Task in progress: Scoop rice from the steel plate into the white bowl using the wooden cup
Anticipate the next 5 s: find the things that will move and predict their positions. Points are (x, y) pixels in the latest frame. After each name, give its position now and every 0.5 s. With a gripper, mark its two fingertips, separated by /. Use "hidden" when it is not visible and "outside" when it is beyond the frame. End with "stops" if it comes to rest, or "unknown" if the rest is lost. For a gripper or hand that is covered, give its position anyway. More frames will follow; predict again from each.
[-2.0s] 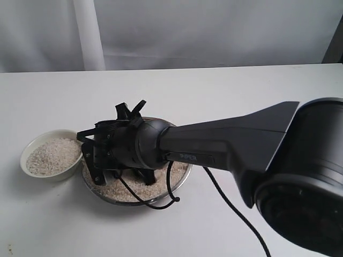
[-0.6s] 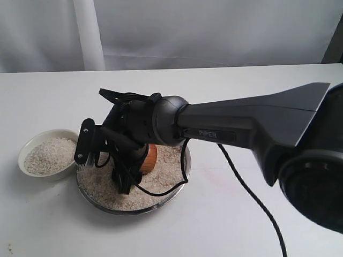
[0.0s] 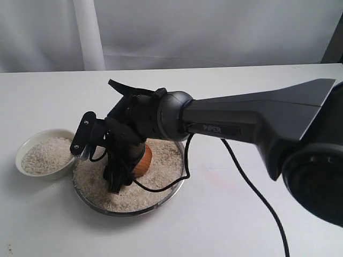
wooden cup: (132, 157) (132, 157) (128, 156) hidden (67, 96) (65, 108) (66, 105) (59, 101) (55, 93) (61, 95) (73, 105)
robot's right gripper: (119, 178)/(129, 145) (113, 172)/(128, 140) (107, 160)/(127, 126) (99, 148)/(120, 114) (59, 108)/(69, 67) (58, 126)/(46, 90) (63, 121)/(39, 92) (59, 115)/(30, 89) (57, 107)/(25, 84) (55, 102)/(19, 81) (67, 120)/(53, 87)

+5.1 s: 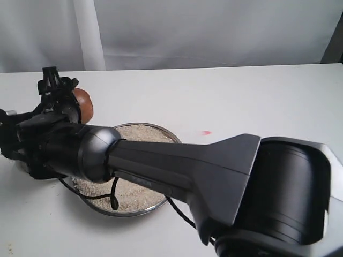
wooden cup: (75, 107) hidden hidden (162, 114) (161, 121) (155, 131) (147, 139) hidden hidden hidden (124, 168)
steel plate of rice: (130, 170) (130, 170) (130, 170) (130, 170) (130, 170) (130, 170) (129, 170) (129, 170) (128, 172) (126, 174) (124, 175)
robot's right gripper: (68, 120)/(60, 84) (106, 89)/(102, 46) (167, 118)/(155, 85) (171, 128)/(156, 98) (168, 137)/(151, 110) (161, 149)/(143, 123) (150, 158)/(133, 130) (137, 168)/(124, 137) (124, 181)/(120, 146) (123, 182)/(125, 147) (110, 186)/(118, 150)

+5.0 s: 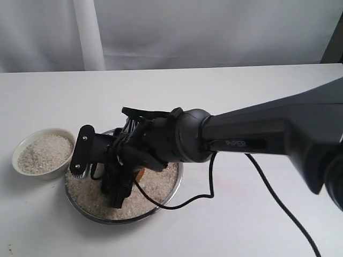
wooden cup: (124, 168) (118, 162) (113, 149) (99, 134) (69, 107) (64, 104) (65, 108) (58, 106) (52, 104) (47, 99) (41, 95)
robot's right gripper: (110, 186)/(118, 150) (105, 184)/(117, 149) (95, 155)/(111, 119) (94, 152)/(110, 117) (56, 120)/(70, 82) (53, 117)/(51, 80) (63, 123)/(44, 92) (56, 121)/(31, 93) (57, 118)/(23, 96) (55, 108)/(18, 89) (49, 107)/(11, 87)

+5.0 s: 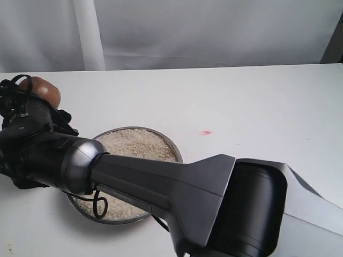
wooden cup: (41, 95) (56, 101) hidden (169, 72) (220, 87) (285, 106) (270, 124) (255, 142) (242, 150) (233, 157) (232, 162)
robot's right gripper: (49, 107)/(11, 87) (57, 127)/(52, 89) (43, 90)/(57, 46) (126, 85)/(150, 40) (202, 95)/(238, 66) (245, 102)/(285, 87) (242, 96)/(282, 82) (228, 144)/(260, 130) (216, 142)/(247, 127) (209, 154)/(237, 139) (210, 162)/(237, 146)

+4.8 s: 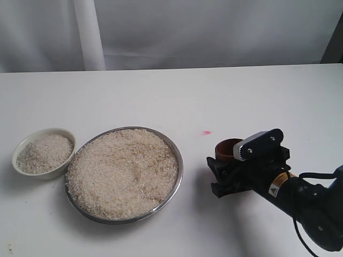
robot's right gripper: (210, 161)/(237, 146) (209, 162)/(237, 147) (207, 164)/(237, 147) (206, 159)/(236, 142) (203, 145)/(233, 126) (239, 114)/(257, 103) (290, 106)/(290, 106) (293, 104)/(293, 104) (303, 124)/(303, 124) outside outside

